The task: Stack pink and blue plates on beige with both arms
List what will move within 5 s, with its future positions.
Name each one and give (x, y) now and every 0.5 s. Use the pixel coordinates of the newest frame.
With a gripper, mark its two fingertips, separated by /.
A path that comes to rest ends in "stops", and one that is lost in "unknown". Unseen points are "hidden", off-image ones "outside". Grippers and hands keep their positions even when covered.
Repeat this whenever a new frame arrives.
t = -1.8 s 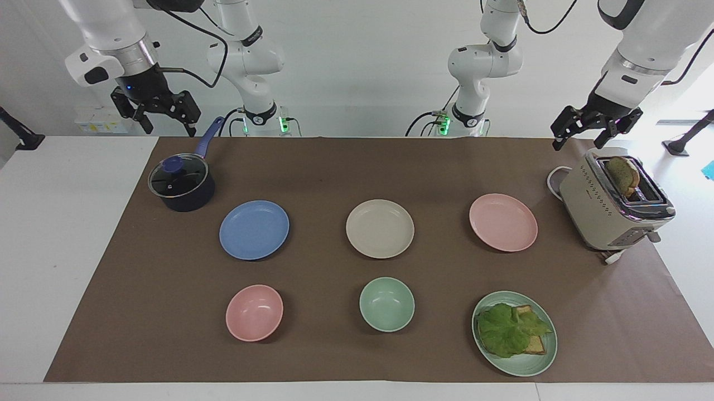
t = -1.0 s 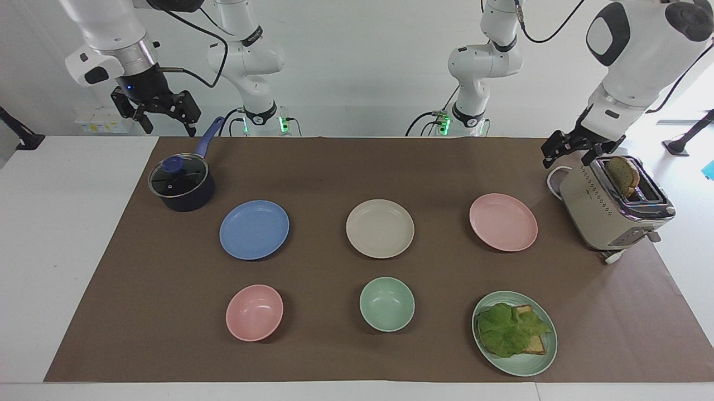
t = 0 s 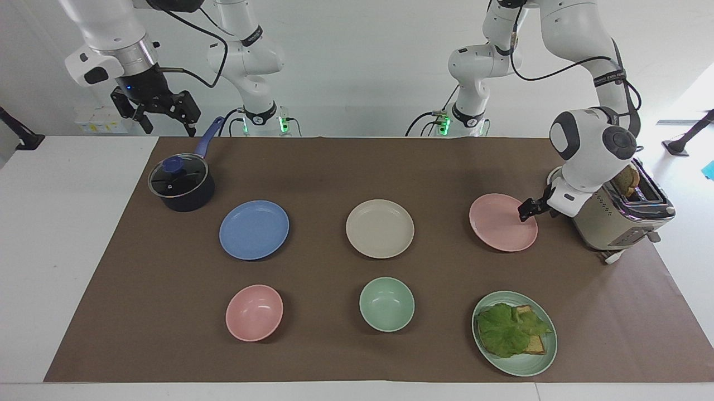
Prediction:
pink plate: (503, 222) (503, 222) (503, 224) (505, 215) (464, 214) (419, 218) (391, 222) (381, 222) stops
robot's left gripper: (524, 219)/(552, 215) (522, 221)/(544, 217) (532, 219)/(533, 219) (538, 206)/(539, 206) (497, 203)/(498, 202) (444, 205)/(446, 205) (418, 213)/(419, 212) (411, 212)/(412, 212) (408, 212)/(409, 212) (404, 215)/(420, 211) (423, 212)/(450, 206)

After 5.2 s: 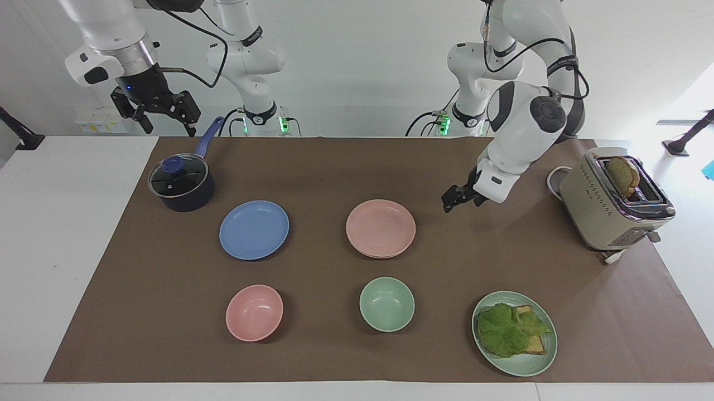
robot's left gripper: (447, 210)/(475, 204) (499, 197)/(531, 191) (535, 182)/(570, 178) (553, 171)/(590, 168) stops
robot's right gripper: (151, 131)/(191, 134) (151, 131)/(191, 134) (151, 131)/(191, 134) (151, 131)/(191, 134) (151, 131)/(191, 134) (151, 131)/(191, 134) (151, 131)/(191, 134) (155, 143)/(195, 145) (193, 208)/(227, 209) (208, 235)/(239, 234) (217, 236)/(234, 235)

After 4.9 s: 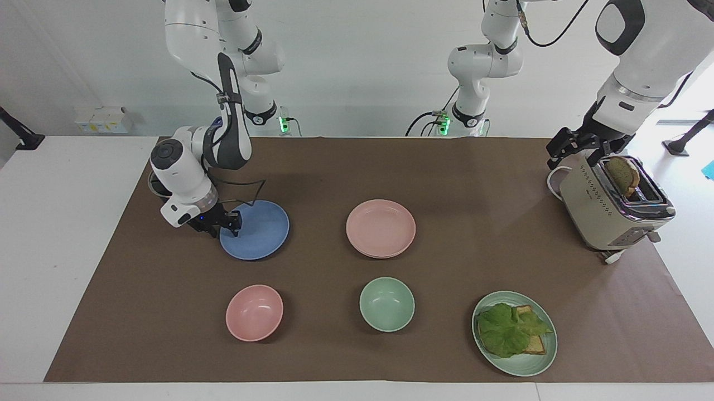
blue plate: (254, 229) (257, 229) (274, 216) (329, 208) (373, 214) (377, 221) stops
robot's right gripper: (214, 235)/(236, 234) (224, 232)/(226, 232) (234, 217)/(236, 216) (293, 209)/(294, 209) (343, 215)/(345, 215) (342, 222)/(344, 222) (345, 222)/(347, 222) (334, 225)/(355, 223) (271, 230)/(306, 230) (220, 199)/(257, 202) (178, 173)/(216, 176)

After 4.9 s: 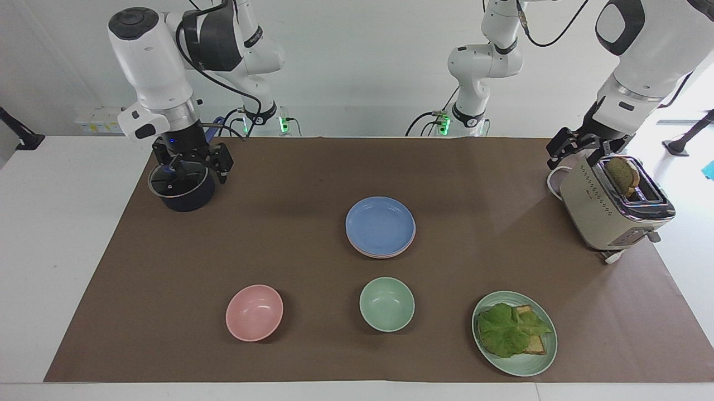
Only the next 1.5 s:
robot's right gripper: (183, 176)/(221, 180) (153, 135)/(194, 138) stops

